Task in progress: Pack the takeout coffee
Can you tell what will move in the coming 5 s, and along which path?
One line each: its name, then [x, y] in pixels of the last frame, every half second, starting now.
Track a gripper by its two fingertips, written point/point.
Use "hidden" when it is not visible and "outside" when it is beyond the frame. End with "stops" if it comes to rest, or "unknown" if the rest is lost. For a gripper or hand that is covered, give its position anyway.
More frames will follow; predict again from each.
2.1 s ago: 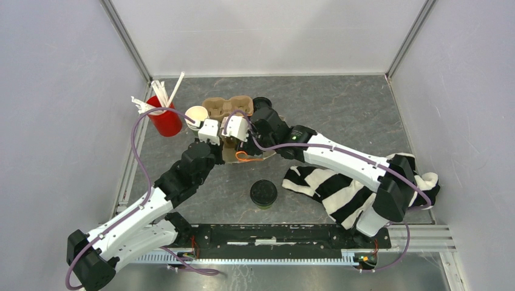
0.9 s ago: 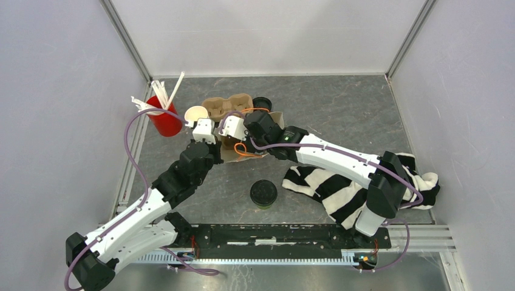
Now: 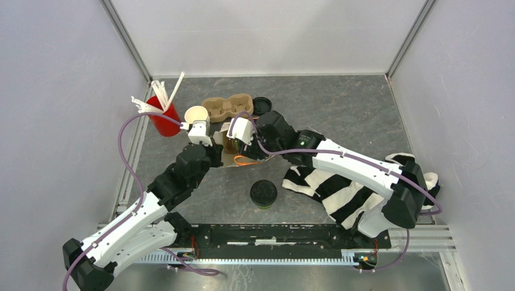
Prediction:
robot's right gripper: [249, 151]/[255, 133] [241, 153]/[246, 136] [246, 152]/[252, 135] [262, 146]/[267, 129] [262, 143]/[268, 126] [260, 145]/[264, 129] [262, 147]/[266, 130] [263, 143]/[268, 126] [264, 147]/[268, 130] [261, 146]/[265, 130] [264, 150]/[269, 134]

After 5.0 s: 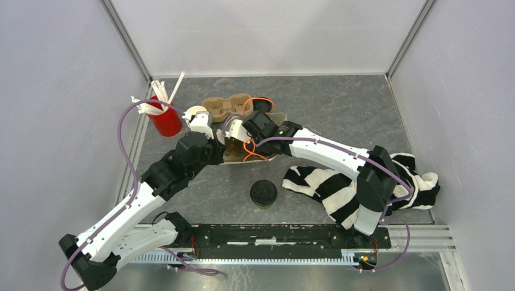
paper bag with orange handles: [253, 138] [257, 144] [256, 142] [253, 144] [253, 142] [257, 146] [257, 146] [267, 148] stops
brown cardboard cup carrier: [247, 150] [251, 151] [251, 152] [250, 151] [250, 147] [253, 149] [260, 147] [268, 149] [265, 147] [268, 152] [269, 154]
robot's left gripper: [225, 146]/[225, 146] [230, 144]/[230, 144] [231, 143]/[231, 143] [229, 143]/[229, 143] [228, 142]/[228, 142] [235, 147]/[235, 147] [236, 150]/[236, 150] [239, 148]/[239, 148] [241, 133]/[241, 133] [235, 135]/[235, 135] [239, 137]/[239, 137]
robot's right gripper: [263, 149]/[268, 133] [270, 160]/[277, 144] [270, 160]/[277, 144] [269, 163]/[274, 149] [263, 162]/[274, 141] [257, 164]/[269, 142] [259, 161]/[272, 137] [262, 160]/[276, 135] [247, 166]/[258, 143] [244, 164]/[256, 144] [243, 150]/[252, 136]

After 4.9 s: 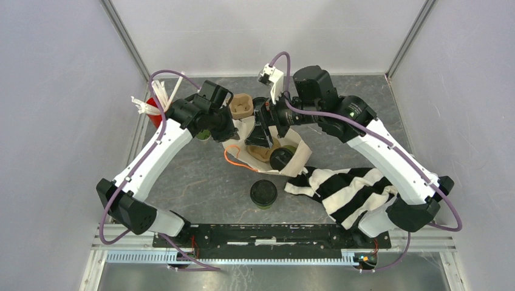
paper bag with orange handles: [268, 147] [269, 146] [259, 142] [254, 139] [255, 139] [252, 141] [249, 142] [248, 139] [247, 138] [241, 136] [239, 134]
green coffee cup with black lid: [282, 158] [283, 156] [272, 152] [268, 149] [267, 146] [266, 147] [264, 147] [252, 136] [248, 133] [244, 132] [242, 132]
brown cardboard cup carrier: [269, 154] [268, 153] [257, 148] [253, 146] [251, 147] [249, 149] [247, 150] [243, 145] [241, 144] [238, 143] [236, 143]
robot's left gripper: [238, 137]/[238, 137] [238, 135]/[238, 135] [233, 132]/[233, 132] [229, 130]/[229, 130] [225, 133]/[225, 133] [214, 138]/[230, 129] [208, 116]/[230, 112] [226, 121]/[243, 119] [227, 105]/[246, 102] [237, 103]/[250, 99] [238, 102]/[238, 102]
robot's right gripper: [245, 142]/[257, 125] [246, 159]/[254, 150] [260, 171]/[262, 166] [266, 175]/[266, 164] [275, 148]/[291, 134] [276, 134]/[297, 127] [262, 122]/[279, 114] [252, 106]/[269, 95] [250, 105]/[267, 94] [249, 105]/[266, 93] [261, 98]/[282, 90]

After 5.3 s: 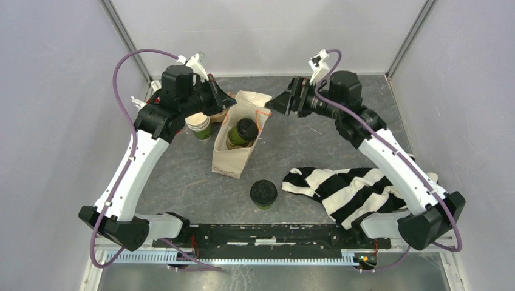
paper bag with orange handles: [240, 134] [241, 135] [246, 133] [256, 128] [257, 128] [250, 130] [250, 131] [253, 130] [252, 128] stops
green coffee cup with black lid: [243, 132] [243, 133] [249, 131] [259, 126] [257, 127] [246, 131] [240, 136] stops
brown cardboard cup carrier: [237, 143] [236, 144] [247, 142] [261, 138] [262, 137] [257, 138] [255, 140] [257, 138] stops
robot's left gripper: [235, 101]/[235, 101] [235, 99]/[235, 99] [233, 100]/[233, 100] [231, 113]/[231, 113] [211, 116]/[229, 112] [198, 104]/[221, 98] [211, 119]/[229, 116] [222, 116]/[223, 116] [220, 118]/[220, 118] [220, 120]/[220, 120] [216, 123]/[216, 123]
robot's right gripper: [267, 104]/[282, 104] [248, 118]/[265, 121] [258, 99]/[259, 99] [265, 86]/[265, 86] [248, 94]/[248, 94] [243, 98]/[243, 98] [242, 97]/[242, 97] [244, 101]/[247, 95] [283, 117]/[303, 102] [280, 193]/[295, 175] [260, 203]/[274, 182]

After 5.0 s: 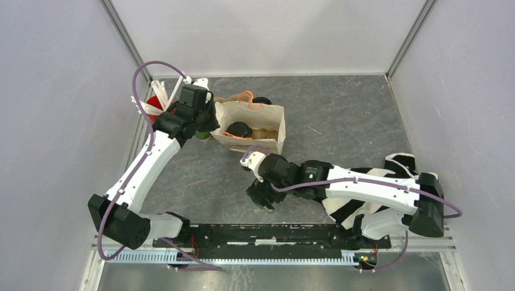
paper bag with orange handles: [249, 128] [249, 130] [249, 130] [249, 130] [249, 130] [250, 131] [250, 133] [250, 133] [248, 134] [244, 137] [243, 139]
green coffee cup with black lid: [263, 195] [263, 195] [263, 195] [263, 195] [263, 195] [263, 195] [264, 193] [267, 185] [270, 164] [262, 144] [256, 147]
robot's right gripper: [261, 204]/[274, 183] [256, 201]/[270, 181] [255, 201]/[268, 181] [252, 199]/[266, 178] [254, 199]/[268, 179] [256, 200]/[271, 181] [258, 198]/[270, 181] [263, 196]/[274, 176] [278, 172]/[288, 146] [258, 151]/[270, 127] [255, 157]/[263, 132]

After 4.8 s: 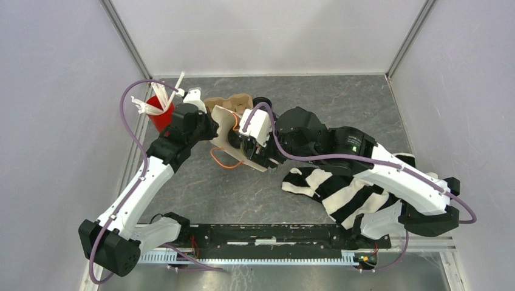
robot's left gripper: [217, 124]/[217, 124] [217, 124]/[217, 124] [218, 124]/[218, 124] [218, 126]/[218, 126] [217, 127]/[217, 127] [218, 141]/[218, 141] [221, 143]/[221, 143] [222, 141]/[222, 141] [220, 145]/[220, 145] [221, 147]/[221, 147] [223, 149]/[223, 149]
robot's right gripper: [255, 155]/[264, 131] [253, 158]/[259, 134] [253, 154]/[258, 132] [258, 162]/[263, 141] [260, 153]/[266, 133] [263, 158]/[267, 138] [261, 152]/[264, 131] [265, 153]/[267, 132] [267, 150]/[268, 129] [265, 149]/[266, 129] [265, 144]/[268, 124]

